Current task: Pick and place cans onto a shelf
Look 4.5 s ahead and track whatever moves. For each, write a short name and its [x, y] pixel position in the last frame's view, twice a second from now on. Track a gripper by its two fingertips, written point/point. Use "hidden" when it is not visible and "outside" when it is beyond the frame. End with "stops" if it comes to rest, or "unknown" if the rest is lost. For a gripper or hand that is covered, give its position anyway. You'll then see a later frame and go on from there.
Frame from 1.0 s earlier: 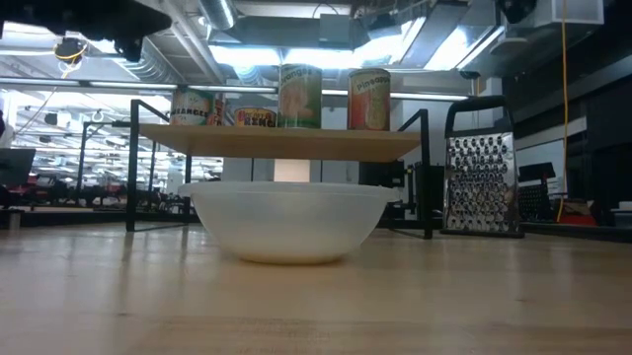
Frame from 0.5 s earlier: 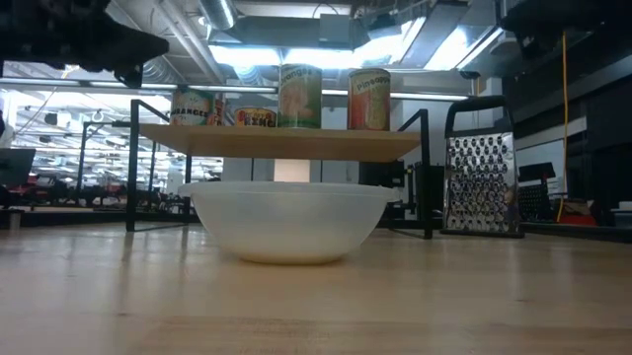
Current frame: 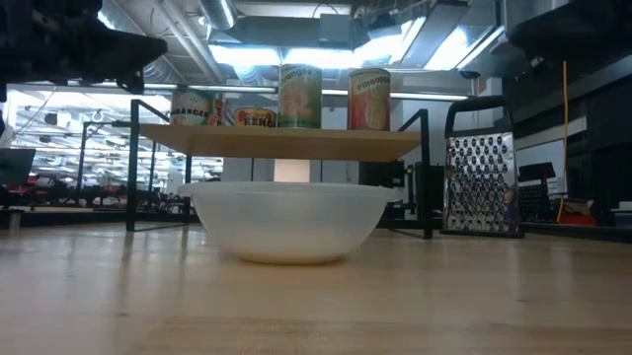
robot's left gripper: [162, 47]/[162, 47] [158, 60]/[158, 60] [152, 79]/[152, 79] [151, 84]/[151, 84] stops
robot's right gripper: [519, 29]/[511, 38] [539, 25]/[529, 33] [526, 55]/[518, 62] [519, 67]/[511, 73] stops

